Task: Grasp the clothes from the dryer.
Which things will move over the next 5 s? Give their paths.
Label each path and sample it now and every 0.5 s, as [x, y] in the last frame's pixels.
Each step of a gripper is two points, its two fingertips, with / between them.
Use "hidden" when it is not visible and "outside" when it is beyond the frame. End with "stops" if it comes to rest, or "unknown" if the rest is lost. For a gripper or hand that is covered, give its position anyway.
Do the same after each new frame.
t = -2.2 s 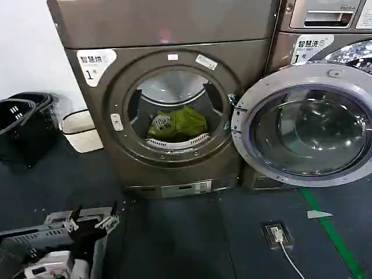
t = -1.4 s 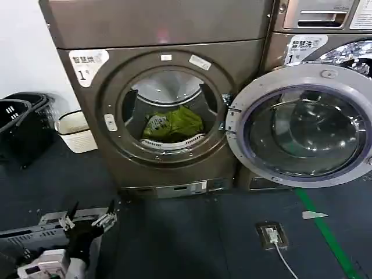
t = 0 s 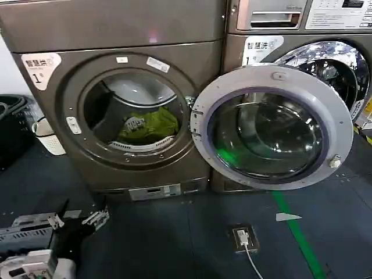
green shirt: [149, 127] [148, 127] [144, 128] [145, 130] [142, 137] [140, 143] [138, 150] [138, 154] stops
robot's left gripper: [76, 193]/[106, 192] [75, 193]/[105, 191] [75, 192]/[105, 190] [78, 188]/[107, 188] [84, 188]/[113, 188] [84, 187]/[113, 187] [84, 186]/[114, 186] [84, 186]/[113, 186] [85, 179]/[114, 180] [99, 155]/[123, 155] [114, 132]/[135, 132]

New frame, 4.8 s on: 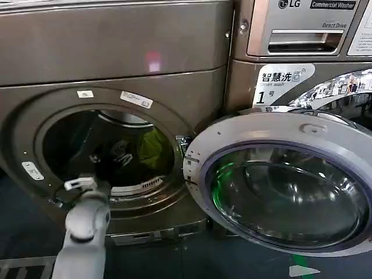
green shirt: [137, 157] [137, 157] [137, 157] [137, 157] [137, 157] [137, 157] [137, 157] [138, 157] [139, 157] [136, 154] [130, 151]
robot's left gripper: [108, 140]/[130, 140] [122, 119]/[141, 120] [130, 109]/[147, 110] [143, 118]/[157, 124] [154, 136]/[162, 149] [145, 146]/[147, 160] [139, 154]/[140, 169] [138, 164]/[138, 164] [140, 162]/[140, 162] [154, 143]/[154, 143] [151, 110]/[151, 110]

